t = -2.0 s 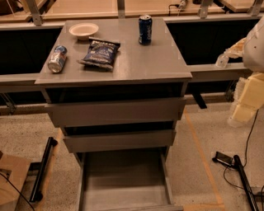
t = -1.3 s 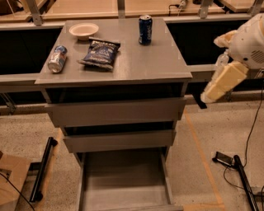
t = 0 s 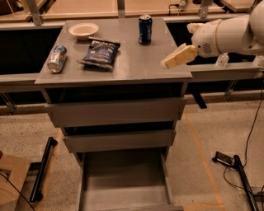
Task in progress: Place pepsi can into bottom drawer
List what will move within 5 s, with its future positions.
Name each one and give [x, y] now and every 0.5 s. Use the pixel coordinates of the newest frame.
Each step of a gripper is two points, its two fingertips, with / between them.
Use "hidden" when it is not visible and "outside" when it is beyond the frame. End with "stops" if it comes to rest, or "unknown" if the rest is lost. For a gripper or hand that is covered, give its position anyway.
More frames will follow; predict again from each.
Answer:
blue pepsi can: [145, 30] [145, 30] [145, 30] [145, 30] [145, 30] [143, 30] [141, 26] [151, 21] [168, 22] [190, 37] [193, 55]
robot gripper: [163, 65]/[188, 27] [151, 56]/[180, 25] [144, 49]/[174, 23] [138, 44]/[166, 23] [132, 38]/[158, 23] [129, 33]/[148, 22] [130, 27]/[144, 18] [140, 24]/[153, 11] [158, 26]/[170, 10] [177, 40]/[191, 23] [180, 59]/[194, 41]

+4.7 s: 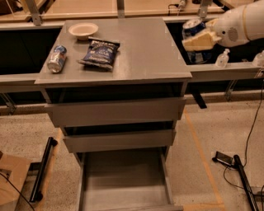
blue pepsi can: [197, 42] [191, 62] [189, 70] [191, 88] [183, 115] [173, 131] [173, 131] [165, 147] [155, 159] [149, 167] [146, 169]
robot gripper: [184, 45]/[198, 27] [179, 66]/[192, 49] [177, 74]/[190, 57] [178, 91]/[191, 75] [172, 117]/[184, 103] [162, 133]/[174, 121] [162, 133]/[174, 120] [155, 148]/[166, 137] [146, 160]/[156, 150] [141, 167]/[151, 158] [139, 170]/[148, 161]

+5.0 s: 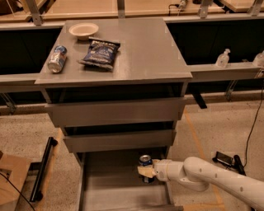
blue pepsi can: [146, 169] [142, 168] [141, 167] [138, 168] [135, 169] [130, 169] [124, 169] [121, 171] [118, 172] [113, 179] [113, 180]
robot gripper: [139, 170]/[148, 161] [135, 169]/[144, 160] [134, 167]/[143, 159] [131, 169]/[141, 161] [128, 170]/[137, 161] [124, 171]/[133, 162] [118, 171]/[126, 162] [115, 172]/[124, 163] [112, 174]/[121, 164] [107, 180]/[116, 170] [107, 182]/[116, 172]

